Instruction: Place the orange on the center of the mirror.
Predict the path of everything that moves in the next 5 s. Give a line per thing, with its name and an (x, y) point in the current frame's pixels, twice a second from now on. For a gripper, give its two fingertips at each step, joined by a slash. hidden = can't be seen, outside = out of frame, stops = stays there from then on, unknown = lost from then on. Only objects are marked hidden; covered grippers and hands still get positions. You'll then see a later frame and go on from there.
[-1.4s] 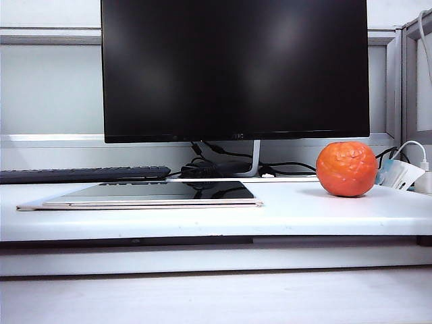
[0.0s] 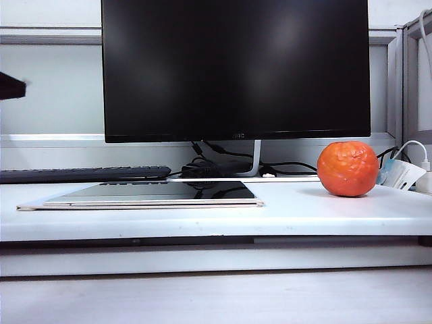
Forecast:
orange: (347, 169) (347, 169) (348, 169) (336, 154) (273, 134) (188, 134) (166, 159) (160, 163) stops
robot's left gripper: (35, 97)/(35, 97) (35, 97)/(35, 97) (35, 97)/(35, 97) (35, 97)/(35, 97) (26, 100)/(26, 100) outside outside outside outside outside outside
robot's right gripper: outside (360, 54)/(412, 77) (314, 154)/(359, 155) (315, 168)/(353, 170) (222, 110)/(255, 126) (157, 131)/(191, 145) (134, 159)/(171, 170) (128, 150)/(174, 164) (136, 62)/(177, 84) outside outside

